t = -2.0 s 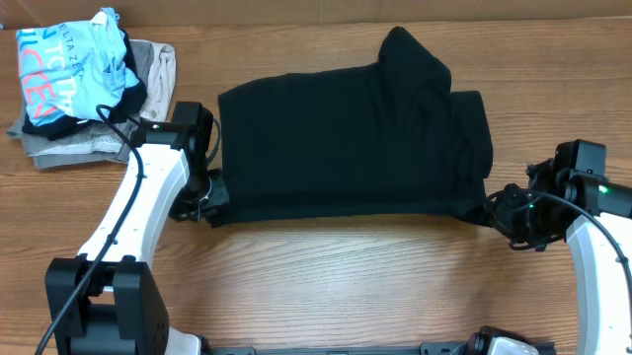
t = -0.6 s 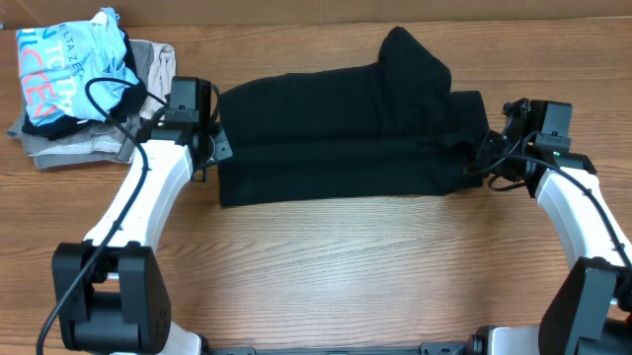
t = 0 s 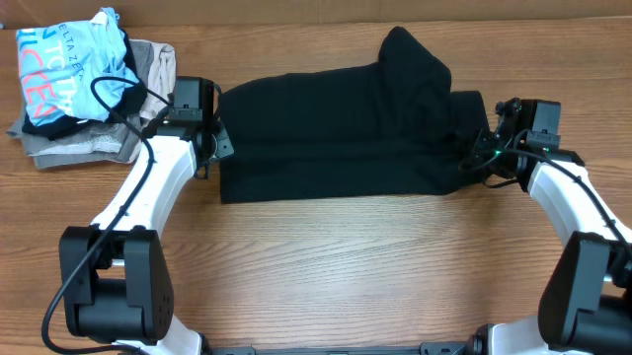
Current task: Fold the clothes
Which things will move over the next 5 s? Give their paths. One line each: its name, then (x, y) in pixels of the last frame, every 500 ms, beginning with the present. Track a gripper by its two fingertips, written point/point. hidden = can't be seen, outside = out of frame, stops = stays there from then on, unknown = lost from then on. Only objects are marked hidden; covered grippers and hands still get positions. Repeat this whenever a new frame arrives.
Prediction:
robot's left gripper: (198, 152)/(217, 145) (166, 154)/(212, 138) (145, 133)/(196, 118) (163, 140)/(212, 128) (169, 138)/(215, 128) (177, 147)/(221, 138) (160, 121)/(208, 112) (154, 105)/(204, 96) (154, 105)/(204, 96) (154, 105)/(204, 96) (181, 141)/(225, 133)
robot's right gripper: (461, 147)/(474, 151) (460, 131)/(493, 142) (459, 142)/(499, 157) (440, 138)/(479, 149) (410, 146)/(446, 153) (399, 143)/(434, 146) (419, 135)/(450, 139) (428, 133)/(450, 136) (461, 129)/(461, 129) (491, 110)/(495, 112) (460, 116)/(498, 132)

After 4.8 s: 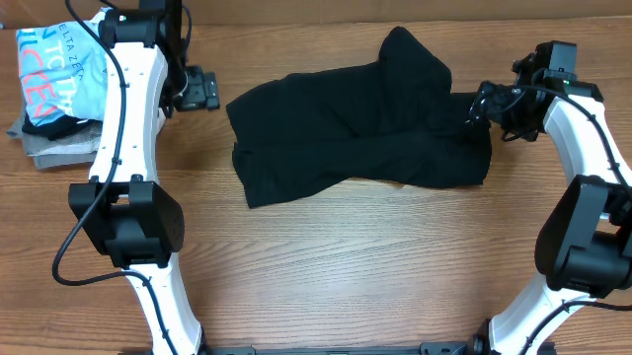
black t-shirt: (364, 126) (364, 126) (364, 126) (364, 125) (347, 132) (345, 143) (344, 153) (342, 166) (333, 170) stops
robot's left gripper: (162, 118)/(211, 110) (230, 178)/(270, 176) (247, 207)/(272, 207) (255, 198)/(256, 198) (205, 189)/(206, 189) (207, 183)/(207, 183) (202, 196)/(202, 196) (190, 207)/(194, 207) (175, 211)/(206, 209) (188, 136)/(235, 133) (174, 122)/(215, 116)
robot's right gripper: (467, 111)/(506, 125) (456, 124)/(494, 140) (456, 125)/(494, 142) (460, 131)/(490, 145) (466, 147)/(500, 162) (420, 178)/(453, 188) (454, 212)/(454, 212) (461, 224)/(478, 232) (460, 201)/(486, 212) (440, 113)/(473, 117) (441, 112)/(475, 116)

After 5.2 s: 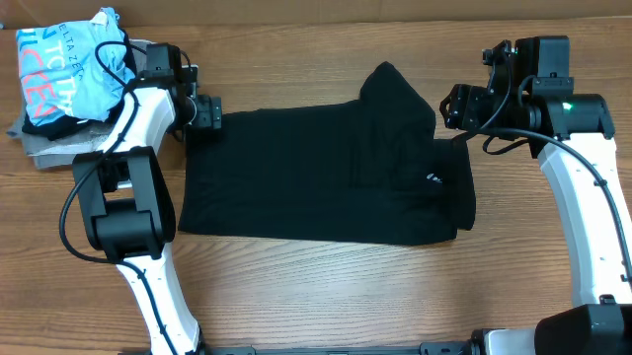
black t-shirt: (331, 170) (331, 170) (331, 168) (331, 168) (331, 169) (328, 163) (325, 156) (324, 165) (325, 174) (326, 183) (326, 184)
robot's left gripper: (183, 122)/(219, 118) (215, 125)/(216, 125) (208, 107)/(208, 107) (209, 108)/(209, 108) (208, 108)/(208, 108) (207, 108)/(208, 108) (200, 100)/(200, 100) (194, 117)/(194, 117) (183, 137)/(183, 137) (191, 180)/(191, 180) (175, 191)/(206, 193)
robot's right gripper: (441, 112)/(475, 116) (444, 102)/(473, 105) (420, 72)/(447, 72) (406, 81)/(429, 79) (405, 95)/(427, 93) (413, 94)/(414, 93) (422, 65)/(422, 65) (430, 106)/(430, 106) (443, 116)/(443, 116) (440, 170)/(440, 170) (437, 190)/(461, 193)

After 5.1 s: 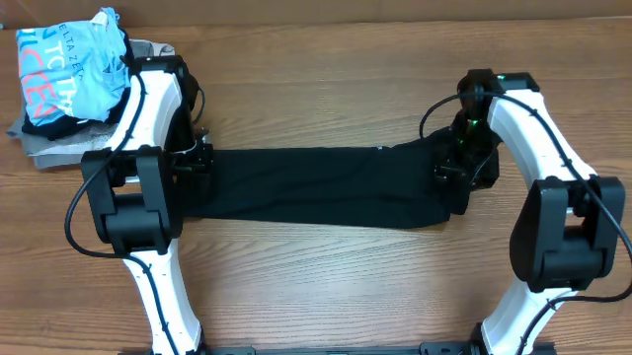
black t-shirt: (326, 183) (326, 183) (326, 183) (326, 183) (325, 183) (324, 183) (322, 184) (316, 183) (328, 184) (340, 184) (350, 184)
robot's left gripper: (173, 191)/(207, 193) (162, 138)/(205, 136) (150, 141)/(203, 133) (164, 173)/(208, 167) (180, 185)/(210, 182) (197, 180)/(198, 180) (190, 182)/(190, 181) (179, 166)/(179, 166) (231, 155)/(231, 155) (278, 161)/(279, 161) (291, 167)/(316, 169)
robot's right gripper: (439, 186)/(467, 190) (460, 152)/(503, 156) (465, 164)/(518, 169) (448, 157)/(492, 162) (449, 153)/(490, 157) (452, 151)/(485, 155) (431, 170)/(431, 170) (417, 189)/(417, 189) stops

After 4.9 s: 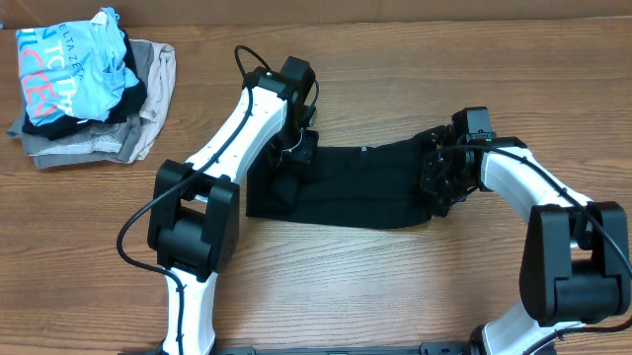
black t-shirt: (350, 184) (350, 184) (350, 184) (350, 184) (348, 185) (366, 184) (368, 182) (349, 181) (328, 185) (313, 189) (316, 189)
robot's left gripper: (295, 166)/(301, 167) (270, 158)/(315, 161) (268, 164)/(309, 171) (269, 168)/(310, 176) (269, 167)/(311, 175) (268, 166)/(312, 174) (235, 145)/(280, 147) (209, 132)/(254, 130) (203, 118)/(248, 115) (203, 115)/(248, 112) (205, 147)/(250, 144)
robot's right gripper: (416, 190)/(416, 190) (416, 190)/(416, 190) (429, 174)/(461, 186) (431, 170)/(459, 177) (427, 178)/(431, 179) (465, 181)/(465, 181) (471, 145)/(471, 145) (354, 142)/(354, 142) (280, 163)/(281, 163) (242, 190)/(266, 178) (349, 104)/(400, 99)

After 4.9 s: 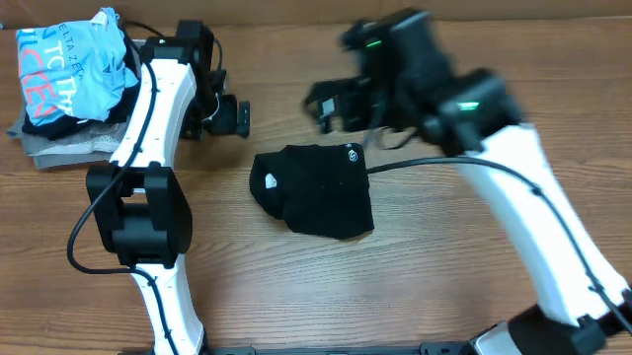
black t-shirt: (316, 189) (319, 190) (332, 192) (325, 174) (260, 78) (191, 43) (121, 22) (104, 41) (93, 66) (91, 71) (91, 71)
robot's left gripper: (201, 139)/(246, 135) (247, 169)/(288, 167) (285, 175)/(322, 180) (305, 169)/(306, 169) (240, 62)/(242, 61) outside outside (64, 54)/(64, 52) (27, 103)/(50, 66) (1, 82)/(31, 46) (3, 41)/(49, 10)
robot's right gripper: (312, 112)/(363, 101) (406, 100)/(458, 101) (417, 100)/(469, 101) (417, 100)/(470, 101) (418, 101)/(470, 101) (418, 102)/(470, 102) (418, 105)/(470, 106) (418, 106)/(470, 106) (417, 103)/(468, 105) (416, 100)/(468, 102) (452, 100)/(515, 99)

